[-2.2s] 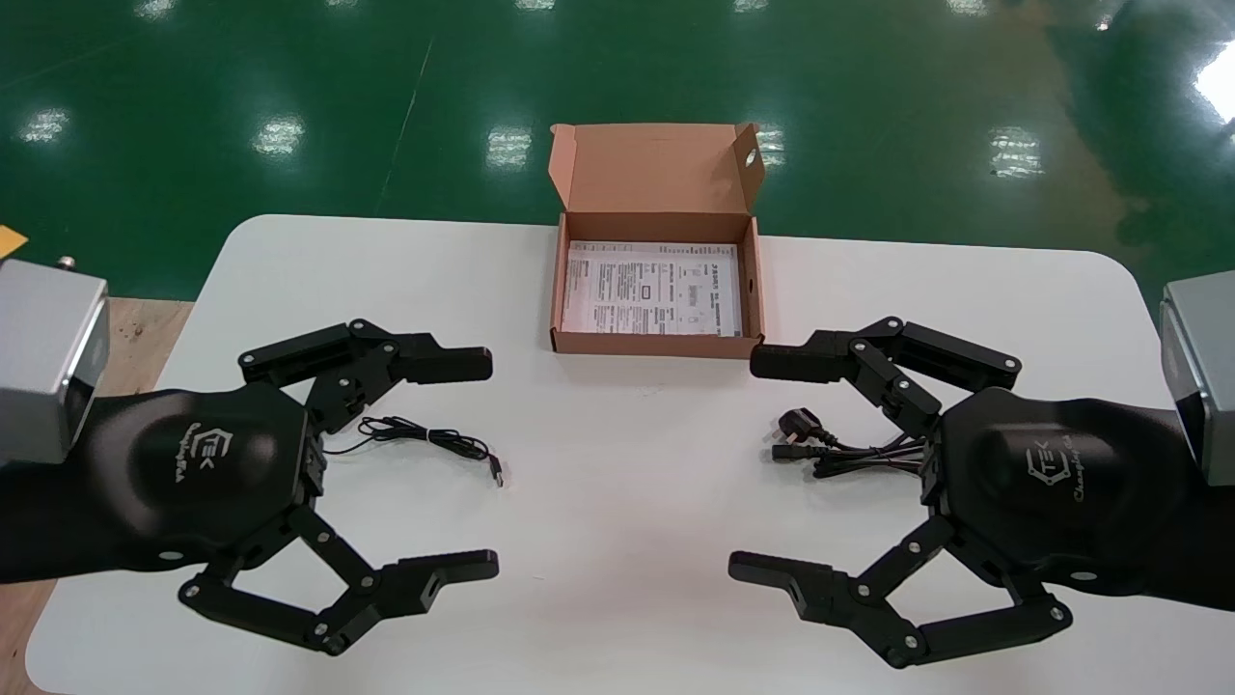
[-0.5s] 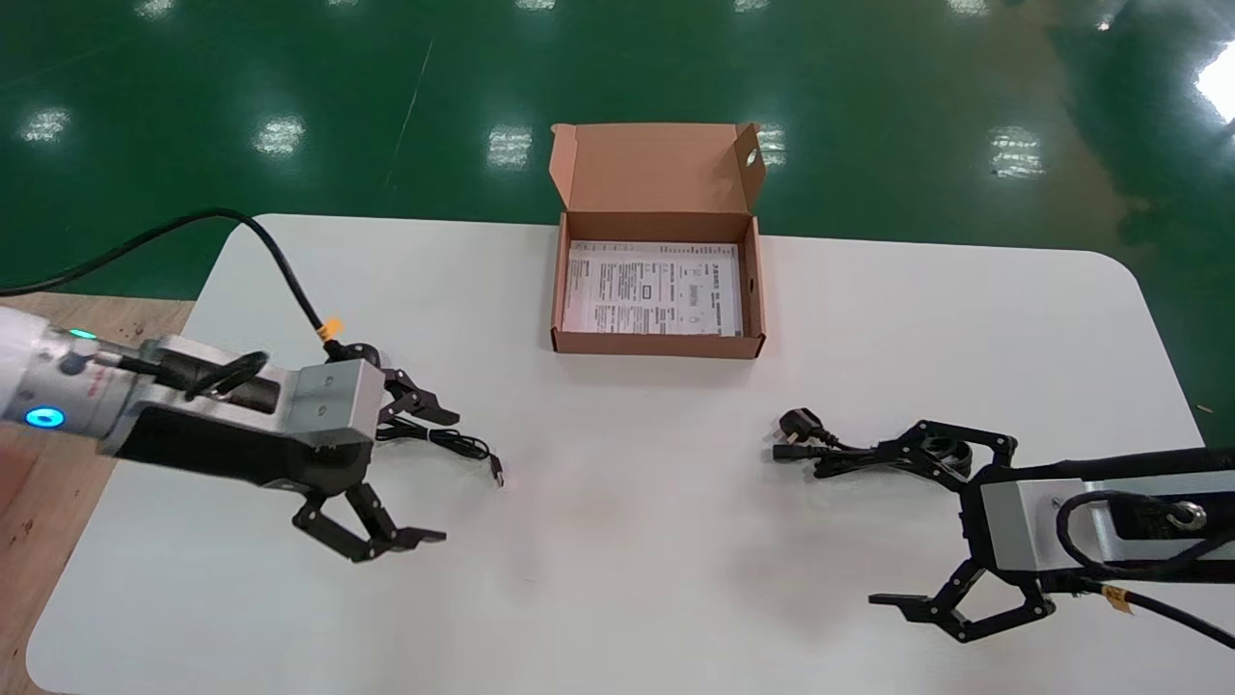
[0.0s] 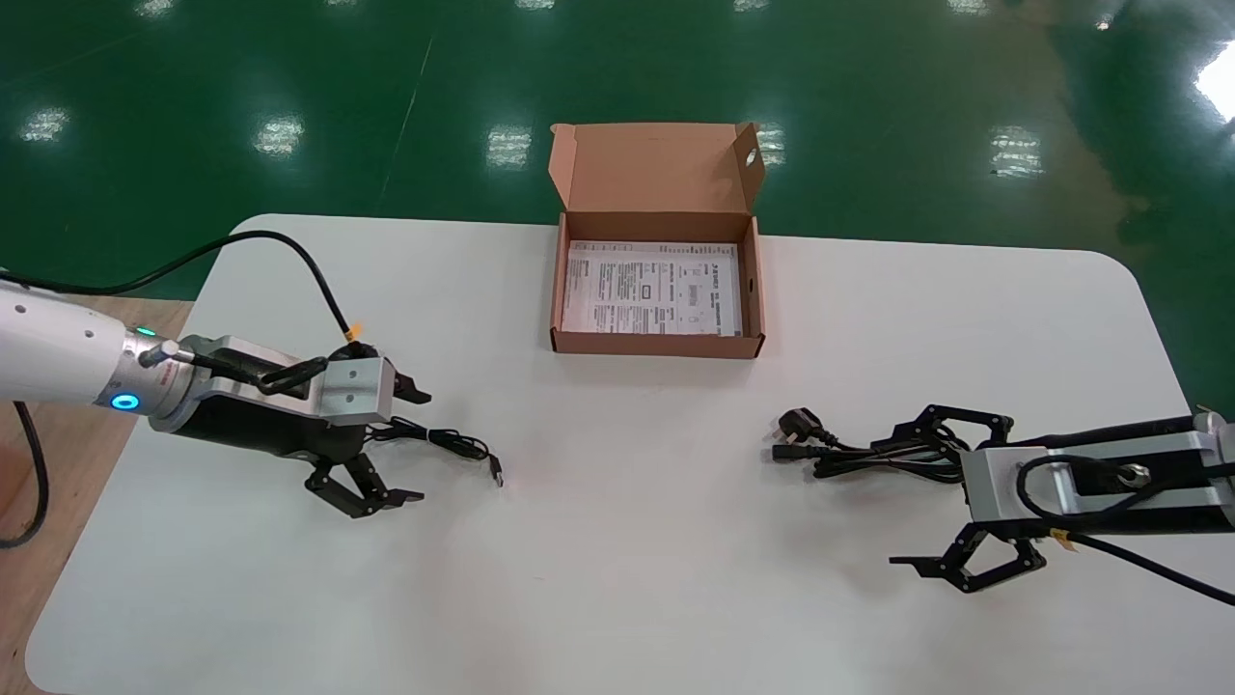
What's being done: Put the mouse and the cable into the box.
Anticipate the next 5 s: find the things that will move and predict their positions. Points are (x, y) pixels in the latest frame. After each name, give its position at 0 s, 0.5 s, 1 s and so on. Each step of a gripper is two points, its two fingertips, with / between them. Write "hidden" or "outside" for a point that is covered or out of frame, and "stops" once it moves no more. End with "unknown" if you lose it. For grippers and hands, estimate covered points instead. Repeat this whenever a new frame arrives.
black wired mouse: hidden hidden hidden hidden hidden hidden (343, 205) hidden (415, 37) (426, 66) (484, 98)
black bundled power cable: (870, 448) (870, 448) (870, 448) (870, 448) (868, 443) (863, 430) (827, 295) (716, 220) (654, 260) (655, 287) (656, 290)
robot's left gripper: (416, 491)/(427, 413) (404, 493)/(417, 417) (402, 473)/(411, 401) (403, 470)/(412, 401) (410, 461)/(416, 413) (416, 438)/(418, 421) (388, 247)/(388, 241) outside outside outside outside
robot's right gripper: (899, 538)/(884, 449) (884, 481)/(876, 403) (886, 466)/(880, 392) (882, 466)/(877, 396) (877, 455)/(874, 406) (873, 436)/(872, 418) (852, 295)/(852, 286) (712, 224)/(712, 216) (661, 262)/(660, 254) (660, 281)/(658, 272) (709, 223)/(711, 198)

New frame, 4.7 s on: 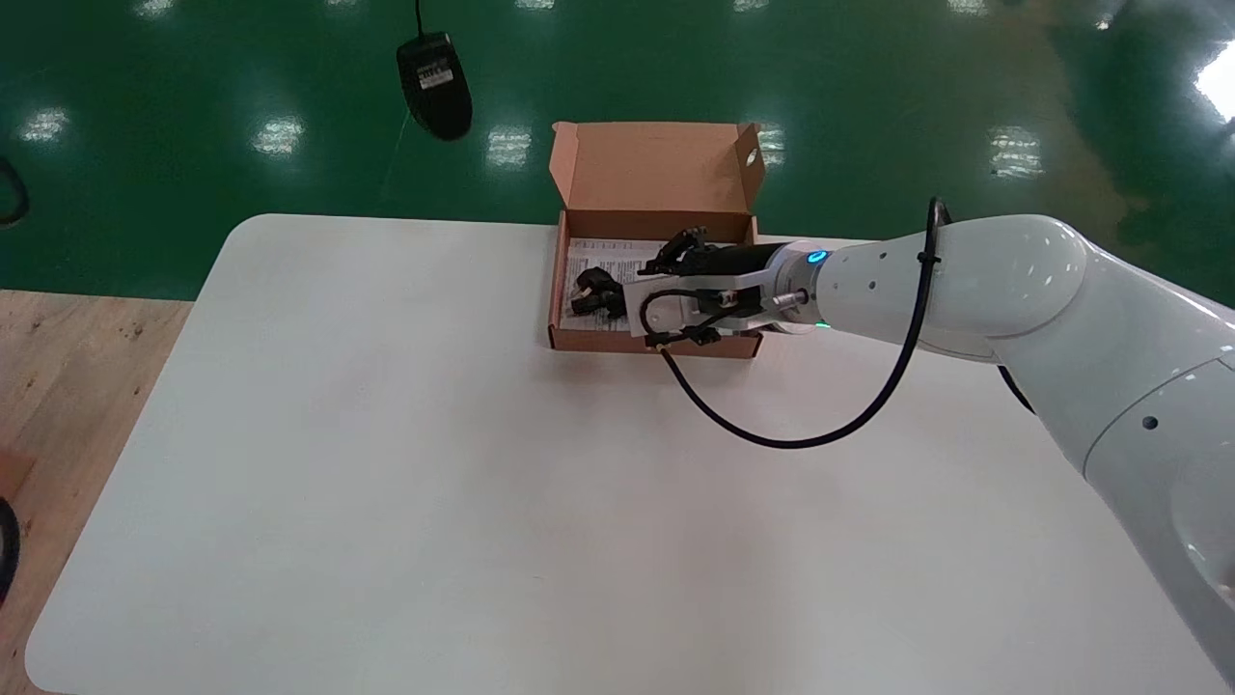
black wired mouse: (434, 85) (518, 107) (626, 222) (638, 255) stops
robot's left gripper: outside outside (644, 93)/(643, 87) (641, 208)/(640, 202) (627, 259)/(626, 254) (629, 270)/(626, 257) (636, 290)/(620, 251) (613, 314)/(580, 244) (560, 377)/(528, 274) (486, 539)/(480, 384) (469, 584)/(471, 414)
robot's right gripper: (661, 279)/(659, 266) (787, 165)/(798, 128) (951, 131)/(990, 61) (984, 145)/(1029, 63) (997, 154)/(1040, 68) (956, 179)/(997, 97) (852, 221)/(894, 145) (784, 259)/(828, 182) (755, 330)/(793, 236) (758, 505)/(774, 358) (764, 564)/(772, 397)

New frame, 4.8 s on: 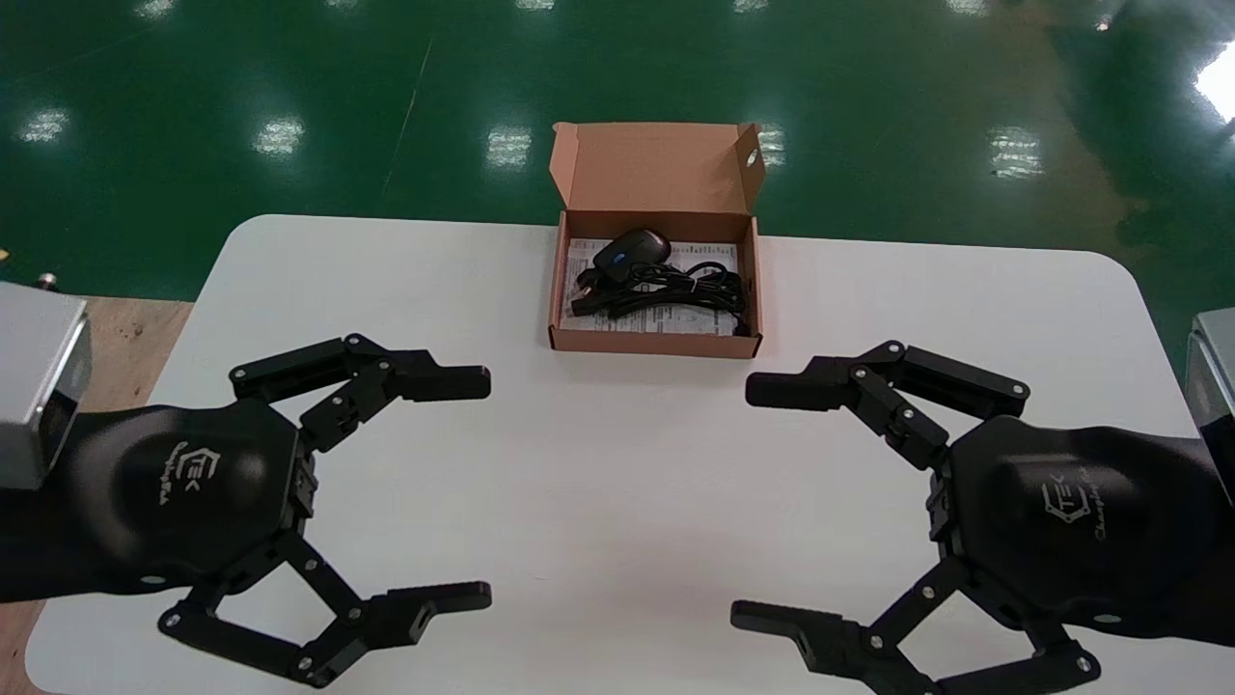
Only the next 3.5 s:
robot's left gripper: (468, 591)/(470, 419) (472, 573)/(472, 406) (474, 566)/(473, 402) stops
robot's right gripper: (764, 572)/(771, 402) (762, 549)/(772, 387) (761, 539)/(773, 381) stops

